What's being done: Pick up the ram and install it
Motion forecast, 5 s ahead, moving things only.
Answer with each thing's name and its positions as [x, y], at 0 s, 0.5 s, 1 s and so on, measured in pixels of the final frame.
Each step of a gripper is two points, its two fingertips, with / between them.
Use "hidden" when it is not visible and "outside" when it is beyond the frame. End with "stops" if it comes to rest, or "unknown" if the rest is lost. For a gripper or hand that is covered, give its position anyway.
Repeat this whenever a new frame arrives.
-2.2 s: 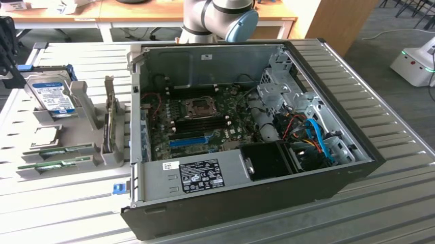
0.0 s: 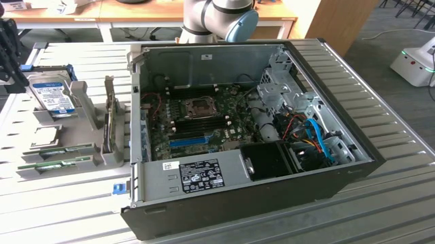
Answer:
black robot gripper: [17, 92]/[24, 85] [20, 97]/[27, 89] [23, 100]/[30, 93] [25, 103]/[33, 96] [28, 106]/[35, 99] [30, 109]/[37, 102] [32, 111]/[39, 104] [34, 114]/[40, 107] [35, 117]/[42, 109] [37, 119]/[44, 112] [39, 121]/[45, 114]

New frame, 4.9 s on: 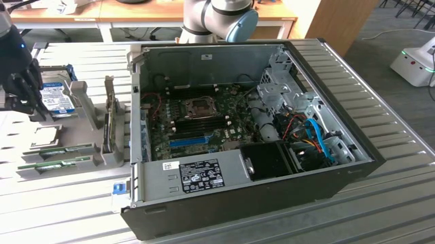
black robot gripper: [38, 121]/[45, 113] [40, 123]/[47, 115] [41, 125]/[48, 117] [43, 128]/[50, 120] [45, 129]/[51, 121] [45, 129]/[52, 121] [45, 130]/[51, 122] [44, 131]/[51, 123] [44, 133]/[51, 125] [43, 135]/[50, 127] [42, 137]/[49, 129]

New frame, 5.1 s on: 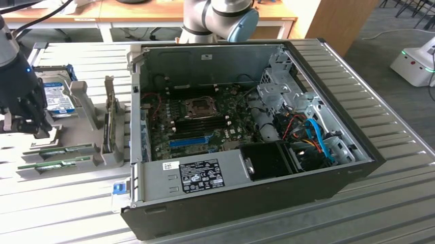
black robot gripper: [42, 138]/[49, 129] [42, 140]/[48, 131] [41, 142]/[47, 133] [41, 143]/[47, 135] [40, 144]/[47, 136] [40, 145]/[47, 136] [41, 146]/[47, 138] [43, 148]/[49, 140] [44, 151]/[50, 141] stops

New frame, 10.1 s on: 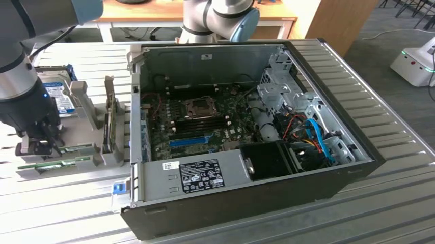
black robot gripper: [54, 157]/[61, 145] [56, 156]/[62, 145] [58, 156]/[64, 145] [59, 157]/[65, 146] [60, 159]/[65, 148] [61, 160]/[66, 149] [62, 161]/[67, 150] stops

